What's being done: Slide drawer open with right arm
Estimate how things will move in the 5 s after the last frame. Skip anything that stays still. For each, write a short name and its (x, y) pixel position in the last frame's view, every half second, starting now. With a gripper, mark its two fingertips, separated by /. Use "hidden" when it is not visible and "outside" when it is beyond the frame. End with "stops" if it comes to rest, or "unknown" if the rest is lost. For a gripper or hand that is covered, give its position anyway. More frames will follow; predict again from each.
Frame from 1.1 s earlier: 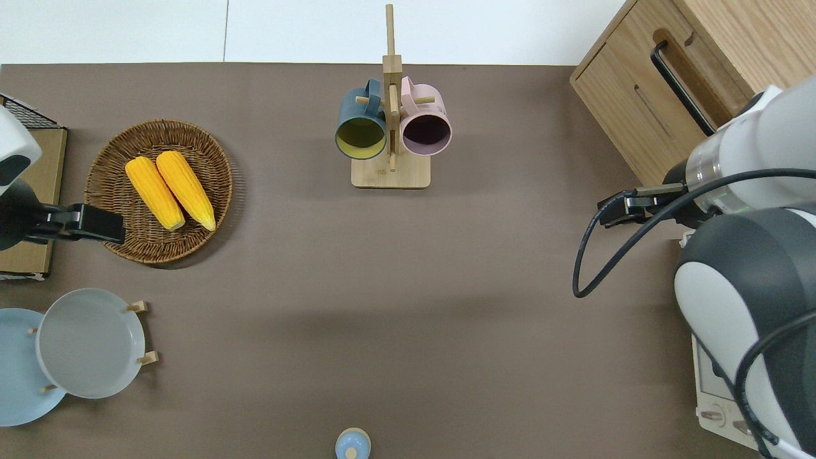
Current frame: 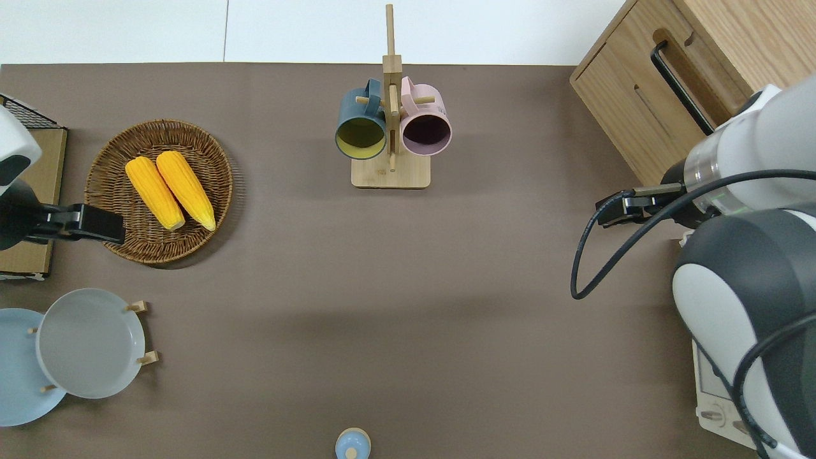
wooden drawer with black handle: (766, 54) (766, 54) (766, 54) (766, 54) (766, 54) (766, 54) (766, 54) (766, 54) (766, 54) (766, 54) (724, 78)
right gripper: (747, 219)/(742, 229) (738, 214)/(733, 224) (714, 186)/(709, 196) (696, 151)/(689, 159) (700, 133)/(694, 141) (692, 112)/(687, 120) (697, 98)/(692, 105) (710, 84)/(704, 93) (707, 89)/(702, 97) (704, 94)/(700, 100) (657, 122)/(653, 129)

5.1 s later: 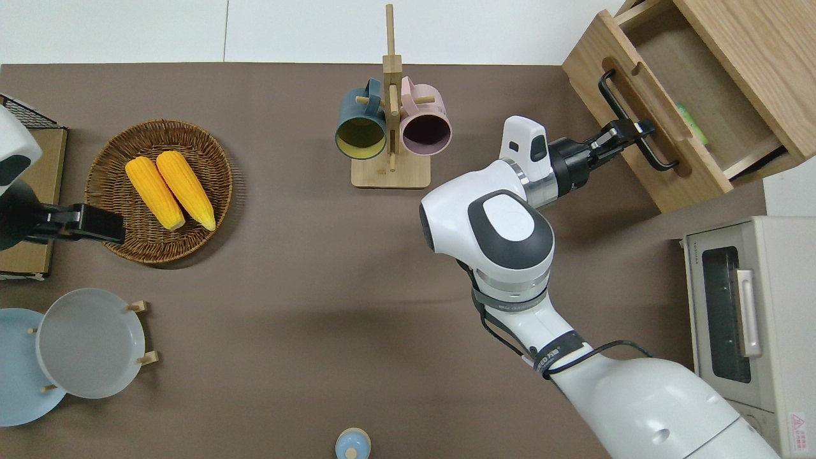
wooden drawer with black handle: (718, 82) (672, 108) (647, 122) stops
right gripper: (650, 126)/(646, 133) (601, 154)/(599, 160) (572, 170)/(570, 176) (567, 172)/(564, 179) (564, 171)/(561, 179) (558, 168)/(556, 176) (556, 172)/(554, 181) (532, 191)/(530, 199) (583, 189)/(580, 198) (640, 186)/(636, 196) (682, 184)/(677, 194)

